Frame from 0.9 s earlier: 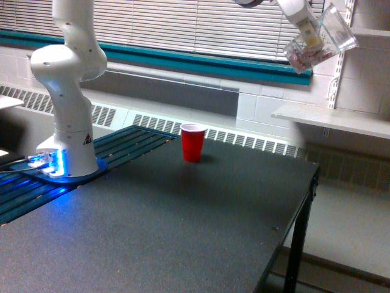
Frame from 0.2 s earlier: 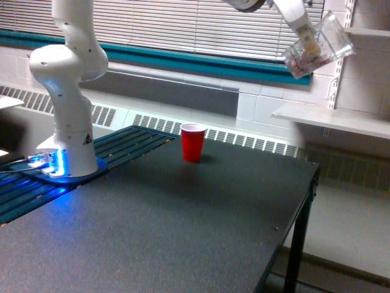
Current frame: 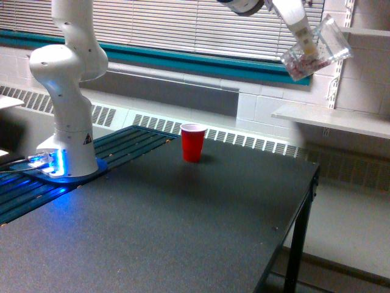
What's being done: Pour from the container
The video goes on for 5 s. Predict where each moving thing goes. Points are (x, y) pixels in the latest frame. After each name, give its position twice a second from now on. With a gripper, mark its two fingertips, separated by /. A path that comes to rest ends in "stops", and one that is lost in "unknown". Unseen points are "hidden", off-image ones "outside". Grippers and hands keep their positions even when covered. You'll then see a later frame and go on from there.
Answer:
clear plastic container: (316, 49) (309, 56) (293, 65) (274, 68) (255, 73) (236, 81) (219, 88) (210, 91) (200, 92) (190, 97) (184, 101)
gripper: (312, 58)/(312, 58) (305, 64)/(304, 64) (291, 73)/(290, 73) (275, 73)/(274, 74) (253, 79)/(252, 80) (234, 87)/(233, 88) (219, 93)/(218, 94) (210, 96)/(209, 96) (199, 96)/(198, 96) (186, 105)/(185, 105) (184, 104)/(183, 104)

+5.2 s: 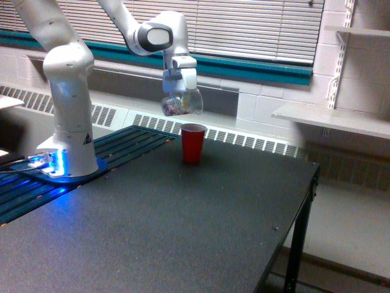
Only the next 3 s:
clear plastic container: (182, 103) (179, 106) (180, 108) (182, 109) (182, 110) (180, 111) (178, 110)
gripper: (182, 106)/(181, 106) (179, 110)/(178, 110) (180, 111)/(179, 111) (182, 113)/(181, 112) (182, 113)/(181, 113) (179, 114)/(178, 114) (177, 112)/(176, 112)

